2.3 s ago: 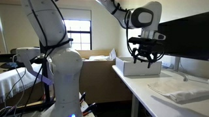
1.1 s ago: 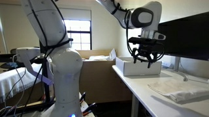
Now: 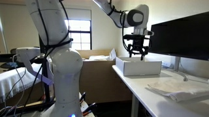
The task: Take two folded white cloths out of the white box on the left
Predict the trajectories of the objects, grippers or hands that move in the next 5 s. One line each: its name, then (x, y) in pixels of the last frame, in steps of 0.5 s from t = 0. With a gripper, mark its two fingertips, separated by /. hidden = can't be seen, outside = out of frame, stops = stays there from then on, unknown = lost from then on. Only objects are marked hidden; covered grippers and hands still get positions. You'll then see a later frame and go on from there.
gripper: (141, 60)/(131, 58) (136, 57)/(128, 54) (138, 55)/(130, 53) (138, 56)/(130, 54) (137, 57)/(129, 55) (138, 57)/(132, 54) (141, 58)/(136, 56) (145, 60)/(139, 58) (144, 65)/(139, 63) (140, 67)/(134, 64) (137, 66)/(133, 64)

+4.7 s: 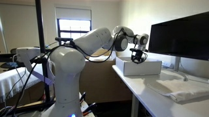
white cloth: (136, 64) (136, 64) (136, 64) (136, 62) (136, 59) (139, 57) (143, 56) (148, 54) (154, 54) (158, 55) (163, 57)
gripper: (138, 67)/(132, 64) (136, 65)/(133, 64) (135, 65)/(134, 65) (134, 60)/(133, 59) (135, 53)/(134, 53) (137, 49)/(136, 49) (141, 46)/(139, 46) (147, 44)/(145, 43) (152, 42)/(150, 41) (153, 45)/(152, 45) (160, 47)/(158, 46)

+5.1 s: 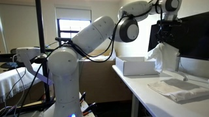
white cloth: (163, 58) (161, 57) (160, 57) (160, 59) (160, 61) (161, 64) (163, 67) (163, 70) (168, 74) (170, 78) (170, 79)
gripper: (161, 47)/(159, 46) (161, 46)/(159, 46) (158, 46)/(157, 46) (158, 48)/(157, 48) (158, 50)/(156, 50) (159, 53)/(157, 53) (162, 56)/(160, 55) (162, 59)/(160, 58) (169, 66)/(167, 65) (178, 74)/(176, 73) (177, 74)/(175, 73)

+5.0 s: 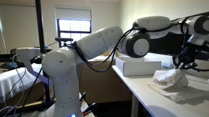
gripper: (177, 74)/(175, 73) (180, 74)/(173, 71) (185, 65)/(171, 60) (173, 56)/(161, 52) (160, 53)/(149, 51) (150, 51)/(141, 49) (147, 51)/(139, 50) (146, 53)/(137, 52) (140, 57)/(133, 56) (138, 60)/(132, 59) (140, 60)/(134, 59)

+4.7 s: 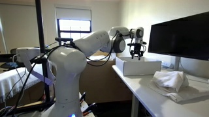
gripper: (139, 60)/(133, 59) (140, 60)/(134, 59) (141, 61)/(135, 60) (144, 62)/(138, 62) (144, 66)/(138, 66) (144, 68)/(138, 67) (140, 69)/(137, 68) (139, 68)/(138, 68) (138, 66)/(138, 66) (138, 61)/(138, 61) (138, 57)/(137, 57)

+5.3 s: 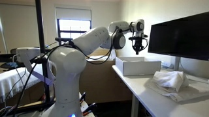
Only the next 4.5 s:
gripper: (138, 55)/(137, 55) (138, 52)/(137, 52) (140, 56)/(140, 56) (140, 56)/(140, 56) (139, 57)/(138, 57) (141, 61)/(136, 61) (144, 65)/(136, 64) (139, 69)/(132, 67) (135, 69)/(129, 67) (132, 69)/(129, 67)

